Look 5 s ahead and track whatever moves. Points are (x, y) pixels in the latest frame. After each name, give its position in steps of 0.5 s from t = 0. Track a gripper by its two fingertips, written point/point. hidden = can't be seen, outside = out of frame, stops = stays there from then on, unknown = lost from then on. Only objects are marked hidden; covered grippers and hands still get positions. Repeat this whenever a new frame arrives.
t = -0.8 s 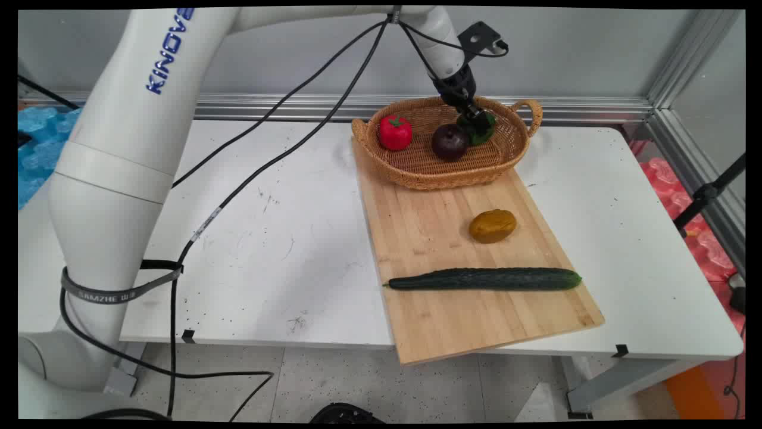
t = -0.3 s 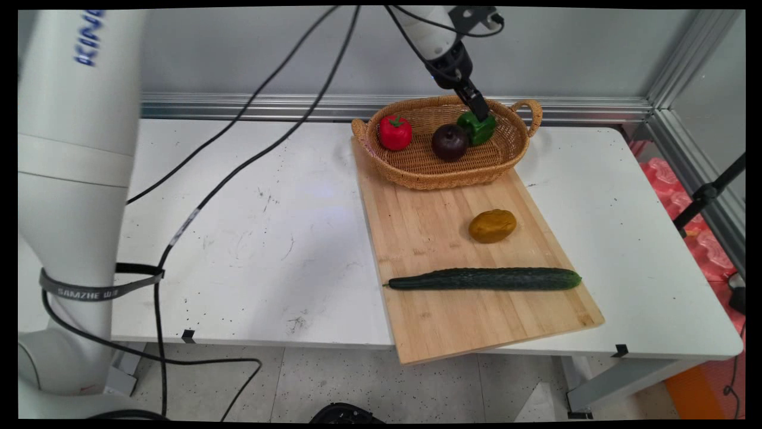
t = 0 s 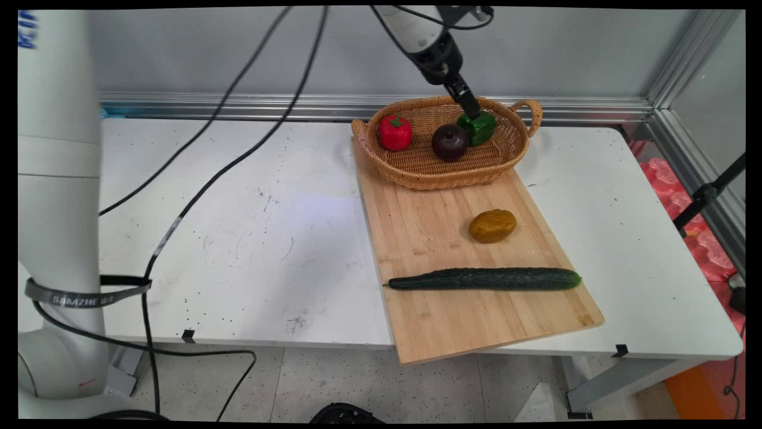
yellow-brown potato: (492, 226) (492, 226) (492, 226) (492, 226) (492, 226) (492, 226) (492, 224) (492, 220) (492, 212) (483, 168) (472, 129)
black robot gripper: (475, 116)/(470, 104) (445, 127)/(443, 111) (418, 150)/(412, 123) (418, 172)/(411, 140) (445, 191)/(438, 158) (480, 211)/(472, 180) (496, 222)/(488, 194) (500, 225)/(492, 201) (503, 222)/(495, 202) (493, 181)/(486, 159) (482, 141)/(476, 122)

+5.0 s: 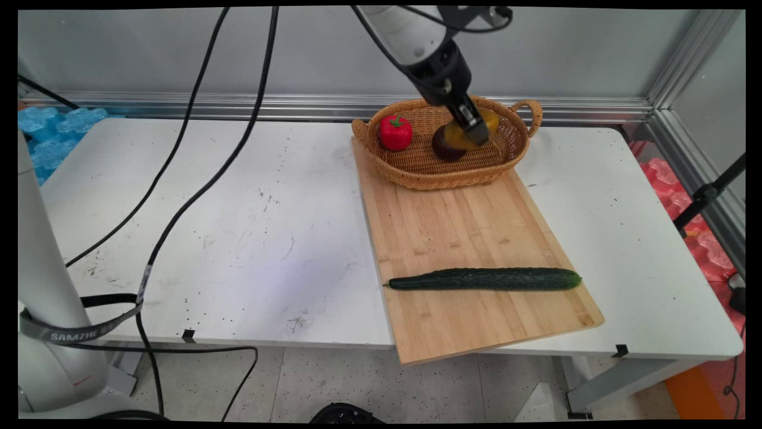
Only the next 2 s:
yellow-brown potato: (472, 129) (481, 121) (491, 123) (492, 140) (491, 150)
black robot gripper: (482, 141)/(476, 122) (491, 132)/(485, 114) (500, 133)/(494, 115) (502, 149)/(496, 132) (502, 158)/(495, 142)

